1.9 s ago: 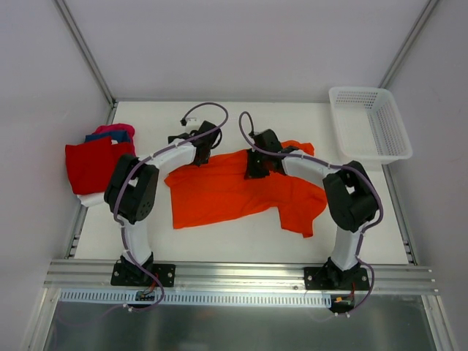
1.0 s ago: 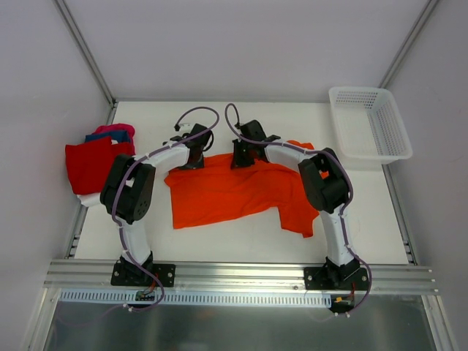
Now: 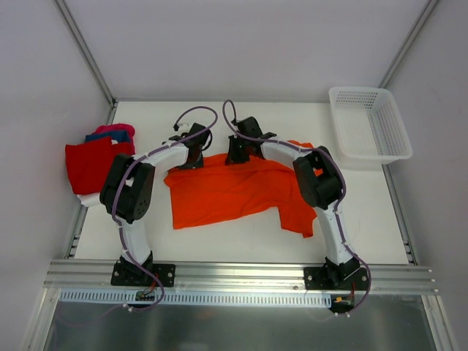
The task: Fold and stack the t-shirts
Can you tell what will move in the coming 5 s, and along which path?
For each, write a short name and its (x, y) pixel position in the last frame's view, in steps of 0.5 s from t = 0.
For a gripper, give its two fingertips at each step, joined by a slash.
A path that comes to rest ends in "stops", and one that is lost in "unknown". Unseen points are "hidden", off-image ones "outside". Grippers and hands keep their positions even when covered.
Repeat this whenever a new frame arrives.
robot's left gripper: (168, 167)/(191, 166) (169, 168)/(191, 166) (167, 169)/(189, 168) (157, 165)/(178, 161) (154, 162)/(171, 156) (177, 157)/(187, 154) (189, 160)/(191, 159) (188, 162)/(189, 162) (189, 164)/(189, 164) (180, 160)/(180, 160) (173, 150)/(174, 150)
robot's right gripper: (227, 164)/(227, 164) (236, 177)/(236, 177) (236, 173)/(236, 173) (237, 175)/(237, 175) (254, 163)/(263, 162) (278, 170)/(294, 170) (291, 167)/(291, 167) (296, 156)/(296, 156) (293, 159)/(293, 159) (294, 152)/(294, 152) (286, 144)/(288, 145)

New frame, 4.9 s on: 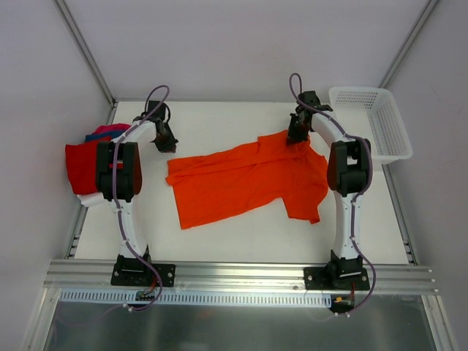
robot's left gripper: (175, 151)/(175, 151) (179, 140)/(200, 135) (172, 194)/(190, 191) (176, 215)/(194, 213) (174, 221)/(192, 219) (176, 220)/(192, 218) (177, 219)/(192, 218) (178, 219)/(192, 217) (179, 218)/(193, 217) (185, 217)/(191, 216) (187, 217)/(188, 216)
robot's right gripper: (288, 144)/(288, 144) (296, 131)/(306, 133) (306, 186)/(318, 187) (310, 197)/(323, 197) (314, 198)/(327, 200) (316, 198)/(328, 201) (313, 194)/(324, 197) (318, 190)/(331, 193) (312, 195)/(324, 199) (316, 199)/(316, 199) (318, 196)/(318, 196)

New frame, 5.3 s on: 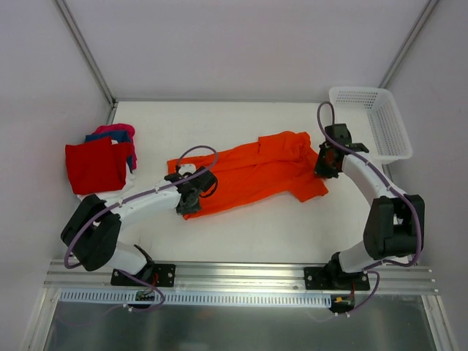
orange t-shirt: (250, 171) (248, 164) (247, 162) (246, 162) (246, 162) (246, 162) (246, 162) (246, 164) (245, 176) (256, 194) (262, 201)
robot's left gripper: (186, 211)/(187, 211) (179, 192)/(180, 192) (178, 187)/(179, 187) (168, 181)/(178, 178) (154, 163)/(179, 155) (174, 171)/(175, 171) (184, 165)/(184, 165) (186, 177)/(187, 177) (202, 210)/(203, 210) (222, 239)/(223, 239) (251, 263)/(252, 263)
robot's right gripper: (318, 176)/(318, 176) (310, 162)/(310, 162) (304, 146)/(304, 146) (295, 142)/(297, 142) (293, 129)/(305, 132) (296, 134)/(296, 134) (292, 146)/(292, 146) (288, 154)/(288, 154) (282, 153)/(282, 153) (282, 154)/(282, 154) (287, 157)/(287, 157)

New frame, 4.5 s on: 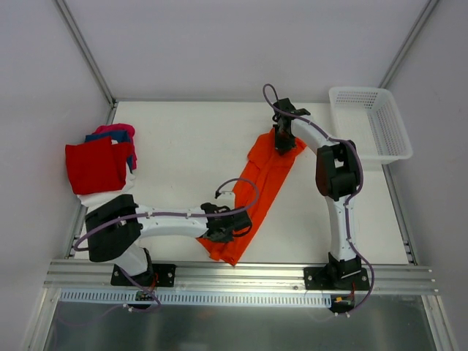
orange t-shirt: (256, 194) (262, 201) (267, 208) (268, 208) (268, 208) (268, 208) (268, 208) (267, 207) (266, 200) (260, 187) (260, 180)
robot's left gripper: (222, 239)/(223, 239) (251, 263)/(252, 263) (236, 220)/(256, 226) (177, 183)/(210, 184) (189, 187)/(221, 191) (233, 222)/(234, 222) (246, 243)/(247, 244) (253, 252)/(254, 253) (253, 247)/(254, 247) (254, 228)/(255, 228) (255, 223)/(256, 223)
robot's right gripper: (282, 154)/(282, 154) (287, 157)/(287, 157) (292, 136)/(302, 136) (304, 182)/(324, 179) (301, 191)/(320, 192) (290, 148)/(290, 148) (294, 143)/(294, 143) (292, 152)/(292, 152) (282, 145)/(282, 145) (271, 134)/(271, 134) (266, 125)/(267, 126)

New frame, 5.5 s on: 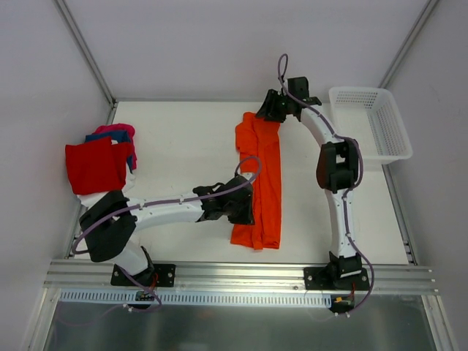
robot's left gripper: (253, 221)/(254, 221) (243, 209)/(243, 209) (226, 224)/(227, 224) (226, 234)/(227, 235) (228, 238)/(229, 238) (224, 238)/(225, 238) stops
robot's right gripper: (257, 117)/(265, 119) (288, 155)/(300, 156) (304, 214)/(317, 217) (304, 237)/(316, 243) (299, 237)/(311, 241) (265, 224)/(280, 224) (265, 230)/(274, 229) (263, 235)/(271, 234) (268, 239)/(276, 239) (275, 241)/(283, 241) (274, 242)/(274, 242)

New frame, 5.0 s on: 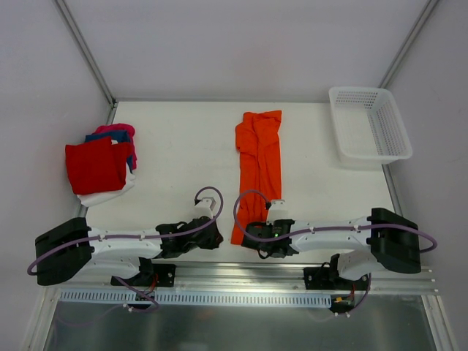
robot's left gripper: (222, 238)/(222, 238) (224, 238)/(224, 238) (225, 237)/(225, 238) (226, 237)/(227, 237) (230, 236)/(231, 236) (232, 236)/(232, 236) (220, 243)/(221, 243) (218, 232)/(226, 234) (219, 244)/(234, 244) (234, 247)/(247, 247) (238, 247)/(250, 248)
robot's right gripper: (274, 242)/(274, 242) (262, 235)/(262, 235) (247, 240)/(247, 240) (253, 246)/(253, 246) (239, 253)/(255, 247) (247, 248)/(267, 244) (268, 244)/(288, 244) (262, 249)/(282, 251) (269, 248)/(289, 251) (273, 248)/(292, 251) (274, 243)/(293, 247)

